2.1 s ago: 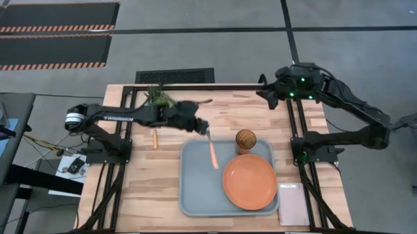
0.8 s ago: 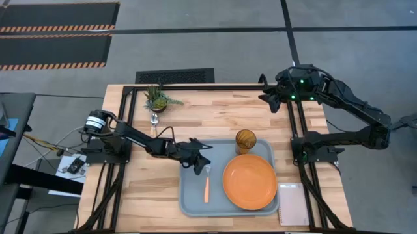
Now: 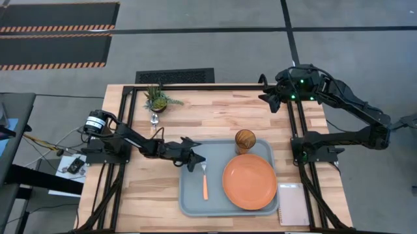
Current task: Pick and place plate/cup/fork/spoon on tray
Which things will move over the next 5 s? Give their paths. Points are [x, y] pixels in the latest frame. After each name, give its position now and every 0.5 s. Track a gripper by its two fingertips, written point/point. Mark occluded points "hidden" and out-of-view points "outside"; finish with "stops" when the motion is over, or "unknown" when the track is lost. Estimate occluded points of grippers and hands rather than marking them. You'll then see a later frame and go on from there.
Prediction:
robot's left gripper: [206, 160]/[206, 160] [207, 161]/[207, 161] [204, 161]/[204, 161] [203, 160]/[204, 161] [203, 159]/[205, 161] [202, 157]/[206, 159] [172, 135]/[178, 136] [154, 131]/[162, 132] [152, 131]/[161, 131] [154, 133]/[156, 133] [161, 133]/[162, 133]

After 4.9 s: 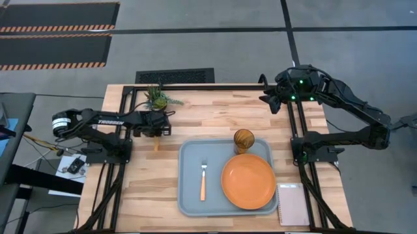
spoon with orange handle: [157, 131] [173, 146] [190, 163] [194, 170] [193, 172] [193, 175] stops
robot's left gripper: [158, 133]/[159, 133] [174, 139]/[175, 139] [191, 162]/[192, 162] [199, 169]/[201, 169] [194, 173]/[195, 172] [193, 174]/[194, 174] [193, 175]/[194, 175] [193, 175]/[195, 175] [192, 175]/[196, 175] [192, 170]/[197, 170] [177, 128]/[181, 131]

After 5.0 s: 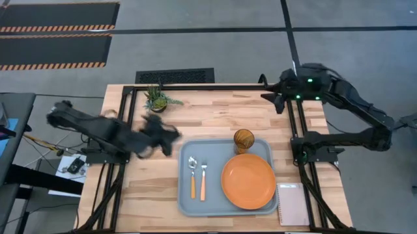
robot's left gripper: [180, 134]/[183, 137] [145, 105]/[147, 109] [152, 124]/[152, 127] [158, 131]/[158, 134] [160, 132]/[160, 136] [160, 132]/[160, 136] [160, 132]/[160, 136] [159, 132]/[159, 135] [104, 88]/[97, 88] [115, 89]/[109, 86] [121, 95]/[117, 91]
robot's right gripper: [261, 97]/[264, 91] [277, 97]/[277, 89] [271, 118]/[270, 111] [266, 129]/[265, 122] [262, 132]/[261, 125] stops

